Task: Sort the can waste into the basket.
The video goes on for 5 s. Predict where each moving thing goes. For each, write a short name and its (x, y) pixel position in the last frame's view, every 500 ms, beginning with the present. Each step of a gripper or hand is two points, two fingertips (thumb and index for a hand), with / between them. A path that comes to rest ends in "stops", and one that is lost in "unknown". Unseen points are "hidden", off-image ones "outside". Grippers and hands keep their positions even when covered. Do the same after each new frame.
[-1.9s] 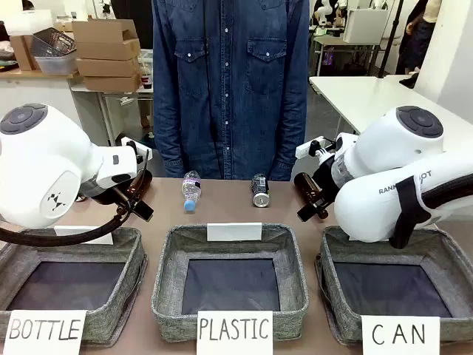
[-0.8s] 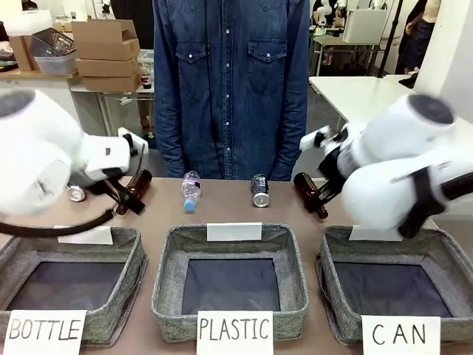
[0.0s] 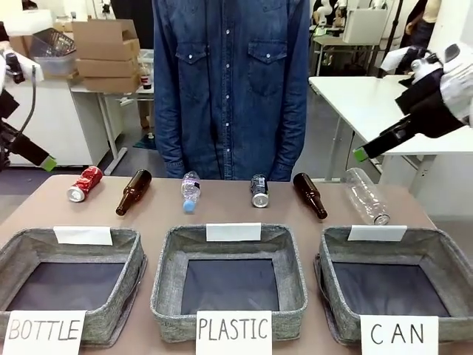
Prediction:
small plastic bottle with blue cap: (191, 190) (191, 190) (191, 190) (191, 190) (198, 179) hidden hidden hidden (214, 280) stops
hand on the left: outside outside outside (200, 158)/(194, 164) (209, 172)/(192, 177) outside outside outside (194, 157)/(190, 169) outside outside
robot's left gripper: (52, 165)/(24, 145) (2, 131)/(11, 134) outside outside/(2, 119) stops
robot's right gripper: (384, 139)/(358, 153) (407, 137)/(404, 118) (439, 144)/(444, 106) (432, 146)/(438, 108) (411, 135)/(400, 106) (362, 148)/(334, 139) (382, 153)/(357, 140) (421, 162)/(401, 141) (413, 161)/(393, 141) (373, 148)/(347, 134) (302, 156)/(272, 153)

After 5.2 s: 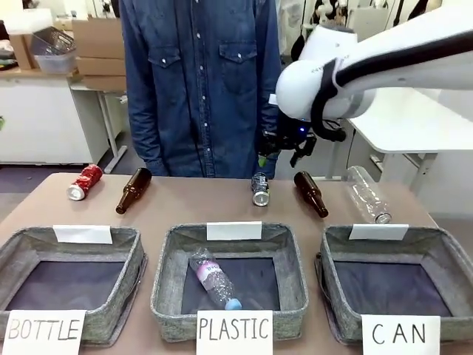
brown glass bottle: (135, 190) (135, 190) (135, 190) (145, 148) (165, 63) hidden hidden (71, 268) (60, 280) (53, 281) (54, 280)
black can: (260, 190) (260, 190) (260, 190) (260, 190) (260, 190) (265, 188) (302, 180) (370, 206) (390, 234) (381, 257) (380, 283)
hand on the left: outside outside (178, 168)/(171, 174) (163, 149)/(138, 157) (186, 69)/(166, 87) outside (159, 51)/(144, 54) (85, 256)/(58, 273) (118, 219)/(96, 235) (177, 159)/(173, 164) outside
robot's right gripper: (292, 166)/(263, 164) (295, 173)/(265, 174) (275, 189)/(247, 192) (266, 197)/(250, 199) (267, 197)/(252, 198) (267, 197)/(255, 198) (310, 182)/(299, 183) (372, 214)/(363, 215) (398, 239)/(389, 241) (399, 236)/(386, 239) (400, 232)/(384, 233)

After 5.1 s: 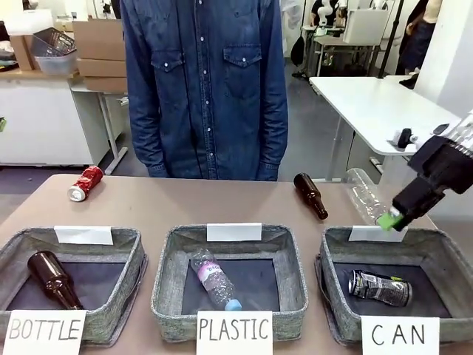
brown glass bottle: (310, 194) (310, 194) (310, 194) (288, 160) (242, 1) hidden hidden hidden (97, 279) (91, 278) (84, 280)
hand on the left: outside outside outside outside (187, 180)/(183, 189) outside outside outside (113, 277)/(78, 291) (117, 206)/(92, 216) outside
hand on the right: outside outside (293, 164)/(310, 171) (283, 192)/(308, 194) outside outside (253, 149)/(259, 157) (258, 159)/(265, 165) (268, 176)/(274, 180) (269, 183)/(275, 188) (261, 187)/(267, 194)
robot's left gripper: outside/(1, 121) outside/(1, 121) outside/(1, 121) outside/(1, 121) outside/(1, 122) (17, 139)/(30, 160) outside outside outside outside (59, 152)/(39, 148)
robot's right gripper: (395, 227)/(382, 223) (389, 173)/(406, 133) stops

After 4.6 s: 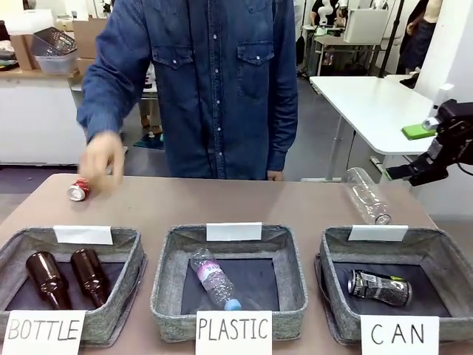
crushed red can: (86, 183) (86, 183) (86, 183) (86, 183) (86, 183) (85, 183) (83, 183) (80, 179) (72, 175) (48, 187) (25, 198)
small plastic bottle with blue cap: (214, 280) (214, 280) (214, 280) (214, 280) (214, 280) (214, 280) (214, 280) (214, 280) (212, 279) (206, 278) (199, 276)
large clear plastic bottle: (367, 196) (367, 196) (367, 196) (367, 196) (363, 196) hidden hidden hidden (242, 249) (240, 261) (239, 273)
hand on the left: (117, 183)/(97, 191) outside outside outside outside outside outside outside (185, 180)/(180, 189) outside outside
hand on the right: (269, 184)/(275, 190) (259, 187)/(265, 195) (260, 186)/(266, 193) (283, 164)/(295, 172) (321, 175)/(348, 176) outside outside outside (238, 220)/(272, 250) (249, 205)/(272, 225) (261, 190)/(272, 201)
robot's left gripper: outside (67, 158)/(46, 150) (64, 159)/(43, 150) (90, 175)/(69, 168) (93, 178)/(71, 171) (96, 183)/(78, 179) (88, 185)/(84, 184) (91, 186)/(82, 184) (85, 168)/(76, 166) (51, 172)/(51, 166) (14, 218)/(24, 206)

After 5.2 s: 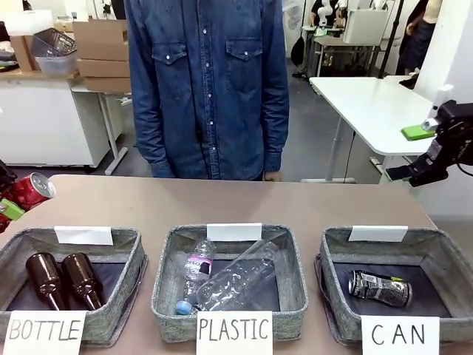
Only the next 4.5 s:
crushed red can: (16, 203) (160, 190) (370, 234) (383, 233) (384, 240) (389, 252) (401, 304) stops
black can: (380, 288) (380, 288) (380, 288) (380, 288) (380, 288) (380, 288) (381, 265) stops
robot's left gripper: (20, 215)/(29, 204) (143, 198)/(151, 183) (403, 269)/(400, 237) (373, 247)/(371, 229) (392, 253)/(390, 233) (400, 277)/(393, 236) (403, 273)/(394, 233) (368, 245)/(358, 211) (225, 172)/(211, 163) (122, 193)/(107, 204)
robot's right gripper: (389, 175)/(404, 135) (467, 164)/outside outside outside outside outside outside outside (411, 173)/(407, 141) (363, 165)/(358, 132)

